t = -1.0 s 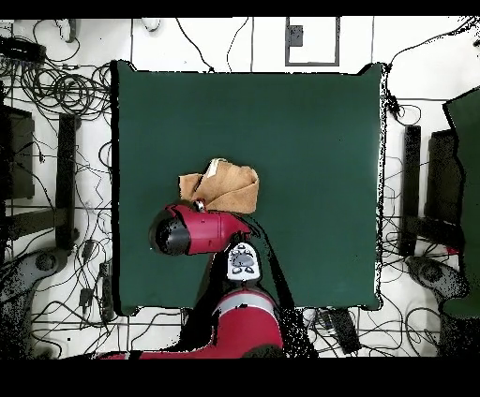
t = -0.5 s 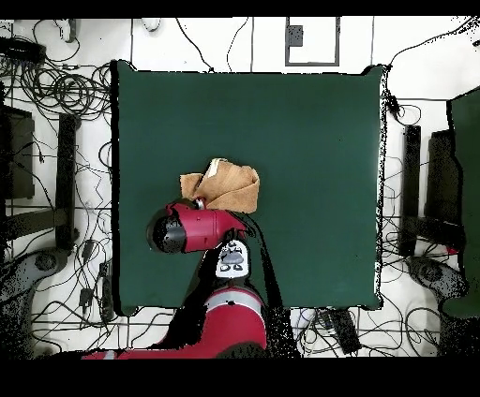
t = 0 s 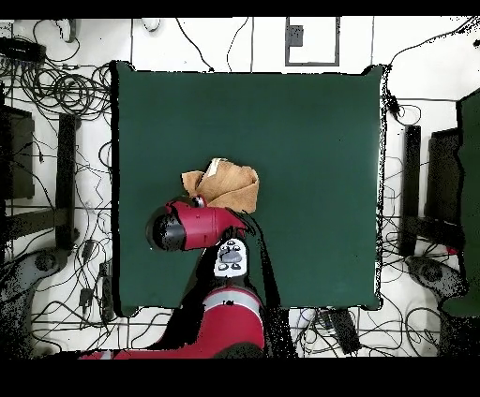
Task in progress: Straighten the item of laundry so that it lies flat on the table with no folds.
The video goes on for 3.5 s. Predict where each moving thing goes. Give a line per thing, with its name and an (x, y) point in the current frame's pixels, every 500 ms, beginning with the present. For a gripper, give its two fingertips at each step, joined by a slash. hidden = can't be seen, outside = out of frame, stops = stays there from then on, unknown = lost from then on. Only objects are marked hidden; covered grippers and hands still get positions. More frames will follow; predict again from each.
tan towel: (222, 188) (223, 187) (233, 181) (251, 166) (253, 152) (246, 154) (238, 154) (228, 153)
gripper: (193, 199)/(194, 198) (194, 198)/(194, 198) (198, 194)/(198, 194) (215, 171)/(215, 171) (221, 149)/(222, 149) (214, 151)/(215, 151) (203, 153)/(203, 153) (197, 154)/(199, 154)

